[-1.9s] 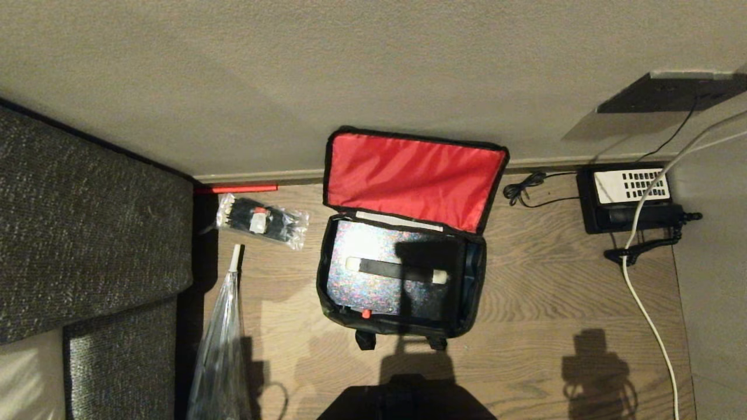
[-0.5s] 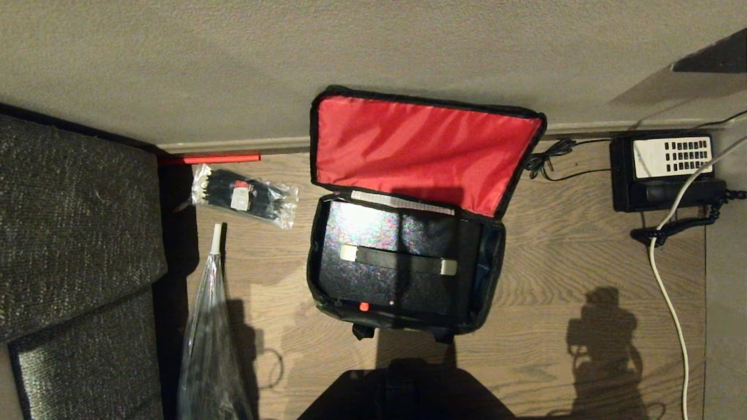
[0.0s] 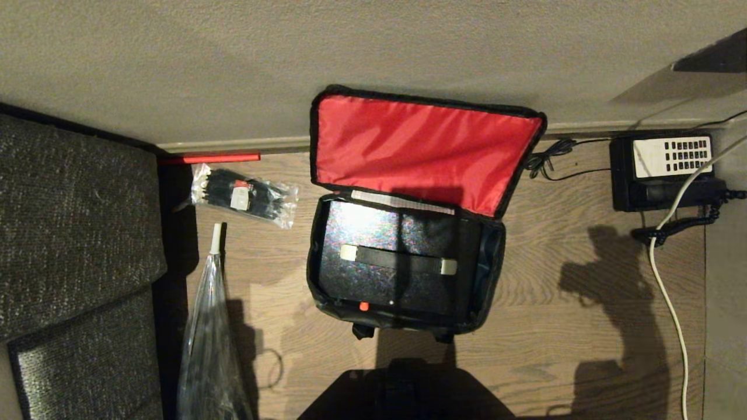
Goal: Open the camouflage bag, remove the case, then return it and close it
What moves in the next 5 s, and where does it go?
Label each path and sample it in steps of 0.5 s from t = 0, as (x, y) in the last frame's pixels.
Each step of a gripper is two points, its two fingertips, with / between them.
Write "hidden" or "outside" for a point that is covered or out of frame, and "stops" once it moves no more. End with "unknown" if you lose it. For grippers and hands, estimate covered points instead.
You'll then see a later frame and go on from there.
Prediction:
robot's right gripper: outside (554, 231)/(554, 231) (525, 186)/(531, 199) (540, 155)/(536, 185) (535, 141)/(521, 175) (543, 147)/(534, 181) (538, 142)/(529, 182) (526, 124)/(510, 170) (517, 121)/(497, 174) (517, 131)/(497, 189) (536, 195)/(520, 245)

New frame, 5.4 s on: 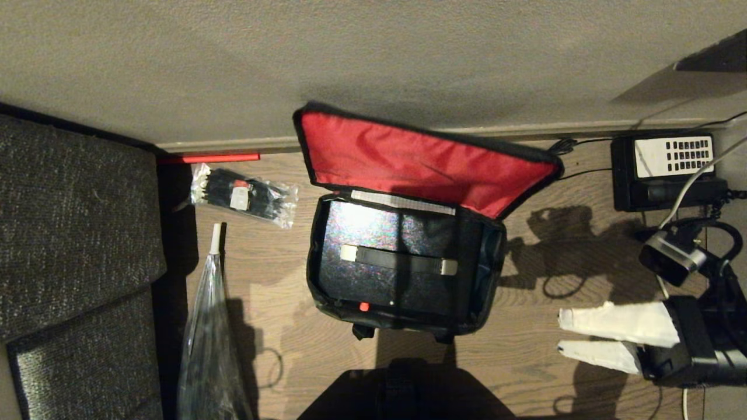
camouflage bag with red-lined lid: (417, 226) (417, 216) (417, 213) (417, 213) (417, 213) (417, 213) (418, 214) (413, 221) (403, 244) (401, 260) (402, 260)
robot's right gripper: (569, 322)/(558, 344) (568, 310)/(571, 323) (522, 213)/(534, 238) (521, 191)/(535, 217) (508, 154)/(516, 182) (505, 130)/(501, 169) (497, 127)/(489, 170) (500, 140)/(489, 186) (507, 204)/(496, 240) (540, 304)/(524, 313) (593, 323)/(585, 315)

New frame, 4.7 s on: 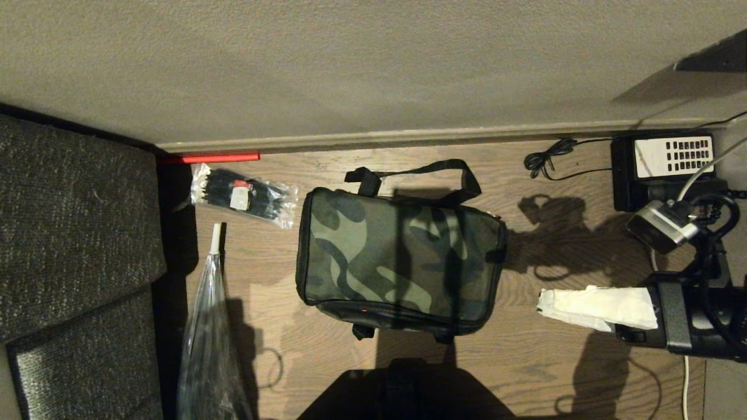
camouflage bag with red-lined lid: (402, 260) (402, 260) (402, 260) (402, 260) (401, 261) (401, 262) (400, 263) (399, 267) (397, 275) (396, 285) (395, 297)
robot's right gripper: (551, 303)/(538, 307) (617, 339)/(615, 329) outside outside outside stops

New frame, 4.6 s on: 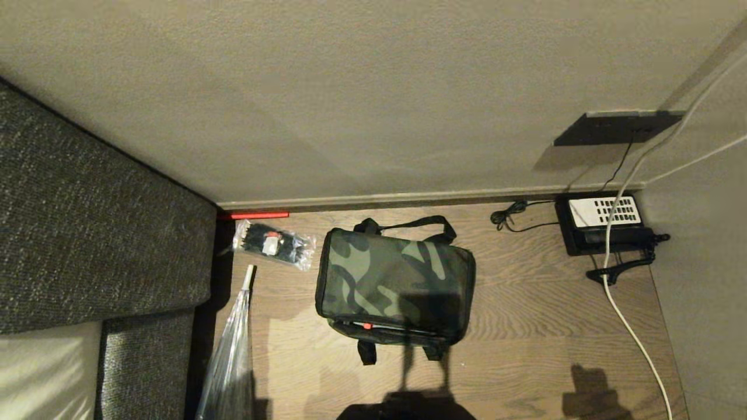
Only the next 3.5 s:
camouflage bag with red-lined lid: (396, 287) (395, 299) (394, 312) (393, 324) (393, 340) (393, 356) (393, 371) (393, 385)

